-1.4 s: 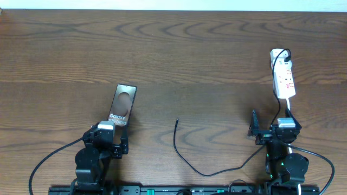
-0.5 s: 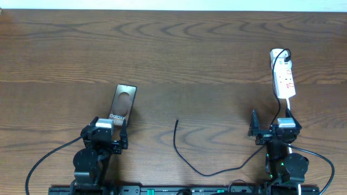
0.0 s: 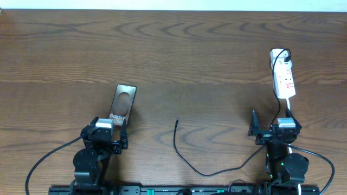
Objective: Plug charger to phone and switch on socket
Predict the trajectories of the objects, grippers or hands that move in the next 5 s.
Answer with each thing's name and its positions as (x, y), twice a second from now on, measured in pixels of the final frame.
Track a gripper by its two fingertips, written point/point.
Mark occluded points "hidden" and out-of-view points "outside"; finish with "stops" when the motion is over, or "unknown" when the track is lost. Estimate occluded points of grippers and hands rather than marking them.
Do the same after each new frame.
robot's left gripper: (99, 118)/(124, 121) (99, 118)/(124, 121) (99, 118)/(124, 121) (99, 118)/(124, 121) (99, 118)/(124, 121) (98, 116)/(124, 119) (97, 104)/(123, 108) (98, 94)/(124, 98) (95, 91)/(120, 94) (99, 98)/(122, 101) (99, 98)/(126, 101)

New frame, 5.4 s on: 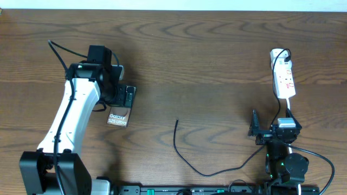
robot's left gripper: (105, 100)/(131, 103) (102, 101)/(128, 103) (105, 105)/(130, 107) (109, 104)/(133, 107) (110, 102)/(134, 105) (111, 105)/(134, 109) stops

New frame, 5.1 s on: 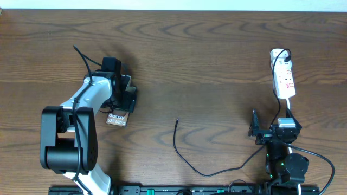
Galaxy phone: (121, 105) (121, 105) (123, 106) (122, 105) (126, 102) (134, 96) (141, 90) (153, 76) (158, 58) (156, 52) (156, 50)
robot's left gripper: (112, 105)/(132, 109) (113, 105)/(131, 109) (112, 105)/(133, 109) (114, 106)/(131, 109) (114, 106)/(131, 109) (115, 108)/(133, 111) (132, 93)/(148, 92) (158, 81)/(165, 69) (159, 67)/(158, 44) (157, 60)/(153, 35) (158, 61)/(155, 36)

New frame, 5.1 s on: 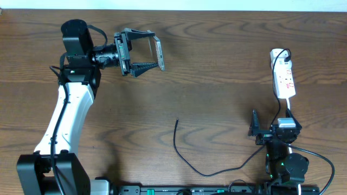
Galaxy phone: (156, 50) (156, 50) (156, 50) (156, 50) (156, 50) (155, 49) (152, 48) (152, 50) (158, 52) (165, 54) (175, 58)
robot's left gripper: (158, 61)/(155, 36) (158, 62)/(155, 37) (158, 62)/(155, 37) (158, 62)/(155, 37) (158, 62)/(155, 37) (158, 61)/(155, 37) (154, 55)/(152, 34) (146, 58)/(147, 39) (157, 60)/(160, 42) (163, 63)/(168, 44) (174, 67)/(178, 47)
robot's right gripper: (254, 111)/(285, 110) (254, 111)/(285, 110) (254, 111)/(285, 110) (254, 111)/(285, 110) (254, 111)/(285, 110) (254, 111)/(285, 110) (256, 107)/(288, 105) (245, 106)/(275, 97) (226, 82)/(247, 72) (203, 72)/(219, 65) (190, 82)/(205, 71)

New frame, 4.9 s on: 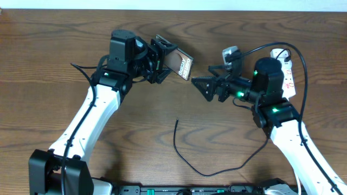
Galaxy phone: (173, 57) (183, 61) (185, 64) (187, 66) (195, 60) (205, 54) (204, 46) (190, 43) (183, 47) (182, 48) (180, 47)
robot's left gripper: (172, 66)/(177, 47) (181, 72)/(187, 52) (186, 77)/(191, 57) (186, 77)/(191, 57) (188, 67)/(190, 60) (175, 62)/(177, 37) (167, 51)/(169, 27) (162, 42)/(166, 21) (171, 40)/(175, 25) (174, 37)/(177, 28) (174, 33)/(175, 32)
robot's right gripper: (192, 80)/(207, 69) (184, 86)/(199, 74) (183, 80)/(197, 71) (187, 77)/(194, 73) (192, 76)/(192, 76) (204, 65)/(205, 65) (210, 48)/(210, 48) (195, 48)/(195, 48) (186, 53)/(186, 54) stops

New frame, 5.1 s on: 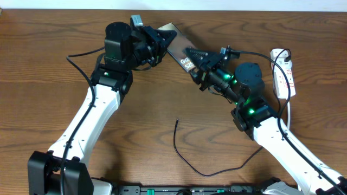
Galaxy phone: (179, 47) (132, 38) (107, 40) (101, 49) stops
robot's left gripper: (175, 33)/(175, 32) (137, 22)/(137, 21) (93, 28)/(93, 27) (99, 34)/(99, 33) stops
robot's right gripper: (186, 48)/(184, 59) (183, 45)/(182, 66) (172, 72)/(184, 86) (165, 103)/(188, 116) (170, 106)/(186, 116) (165, 127)/(186, 135) (168, 123)/(185, 129) (169, 125)/(183, 129) (173, 124)/(181, 127) (175, 125)/(180, 126) (178, 126)/(178, 126)

